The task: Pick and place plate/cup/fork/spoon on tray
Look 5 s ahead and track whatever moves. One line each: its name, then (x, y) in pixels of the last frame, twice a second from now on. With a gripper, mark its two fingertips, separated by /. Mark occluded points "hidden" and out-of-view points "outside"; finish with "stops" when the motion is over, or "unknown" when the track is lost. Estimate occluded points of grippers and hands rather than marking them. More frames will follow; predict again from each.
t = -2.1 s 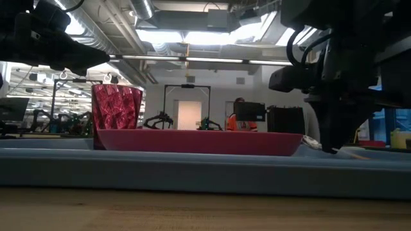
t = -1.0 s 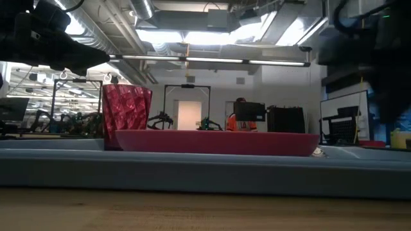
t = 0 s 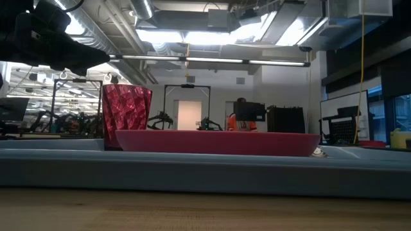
red plate: (218, 142) (218, 142) (218, 142) (218, 142) (218, 142) (218, 142) (218, 142) (218, 142) (218, 142) (206, 142) (201, 142)
metal fork with orange handle: hidden hidden hidden hidden hidden hidden hidden (351, 119) (325, 139) (310, 140) hidden
robot's right gripper: outside outside outside outside outside outside (400, 120)/(401, 120) (327, 122)/(328, 122) (300, 142)/(301, 142) (286, 145)/(287, 145) (288, 151)/(289, 152)

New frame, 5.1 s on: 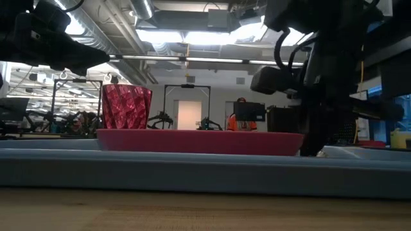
robot's right gripper: (291, 160)/(292, 160) (291, 163)/(293, 164) (291, 162)/(297, 164) (290, 150)/(295, 152) (289, 84)/(292, 86) outside outside outside (360, 17)/(351, 22) (334, 24)/(327, 30) (336, 21)/(329, 26)

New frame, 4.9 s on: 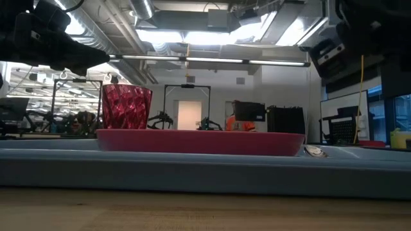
robot's right gripper: (338, 13)/(331, 18) (336, 47)/(331, 51) (339, 42)/(334, 46) (345, 39)/(339, 43) (345, 39)/(339, 43) (345, 39)/(339, 43) outside outside (334, 29)/(329, 32) (335, 27)/(330, 30) (343, 9)/(338, 13)

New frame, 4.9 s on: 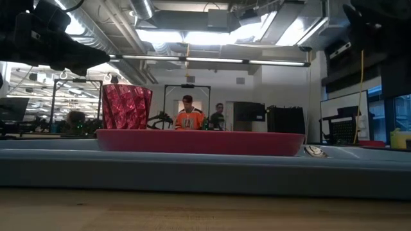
robot's right gripper: (340, 13)/(335, 17) (356, 43)/(350, 47) (361, 35)/(356, 39) (359, 35)/(354, 39) (338, 48)/(335, 50) (328, 57)/(326, 58) (328, 56)/(326, 58) (325, 58)/(322, 59) stops

